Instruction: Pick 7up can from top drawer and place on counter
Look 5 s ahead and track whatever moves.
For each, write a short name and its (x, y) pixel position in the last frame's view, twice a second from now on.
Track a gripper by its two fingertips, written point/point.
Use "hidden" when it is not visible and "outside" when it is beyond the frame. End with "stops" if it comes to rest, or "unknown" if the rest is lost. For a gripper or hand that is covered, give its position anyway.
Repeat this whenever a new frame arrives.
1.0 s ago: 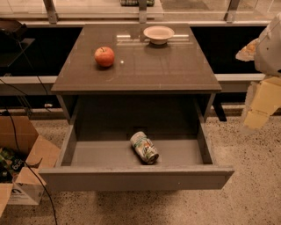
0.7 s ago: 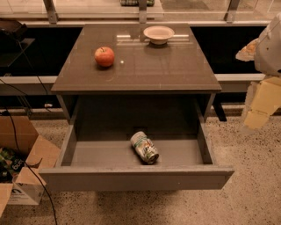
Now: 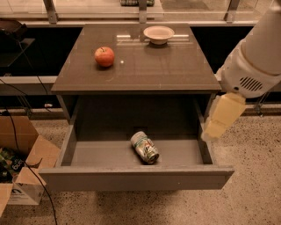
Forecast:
green and silver 7up can: (144, 148) (144, 148) (144, 148) (144, 148) (144, 148) (144, 148) (144, 148) (146, 146) (148, 145) (151, 133) (161, 115)
robot gripper with yellow fingers: (206, 140)/(206, 127) (188, 145)/(188, 131) (182, 145)/(181, 131) (163, 144)/(165, 132) (148, 144)/(151, 133) (137, 150)/(145, 138) (131, 153)/(145, 141) (136, 154)/(148, 142) (141, 154)/(151, 143) (144, 144)/(153, 133) (153, 129)/(161, 117)

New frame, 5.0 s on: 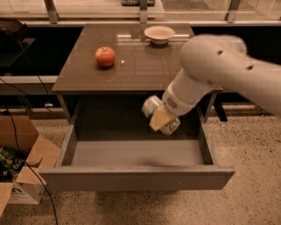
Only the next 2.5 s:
green and silver 7up can: (161, 115) (168, 88) (176, 61) (172, 53) (168, 57) (166, 61)
robot gripper with yellow fingers: (153, 129)/(161, 117) (161, 103)/(169, 91) (169, 77)/(176, 65) (165, 67)/(173, 56) (163, 70)/(170, 59) (161, 73)/(169, 62)

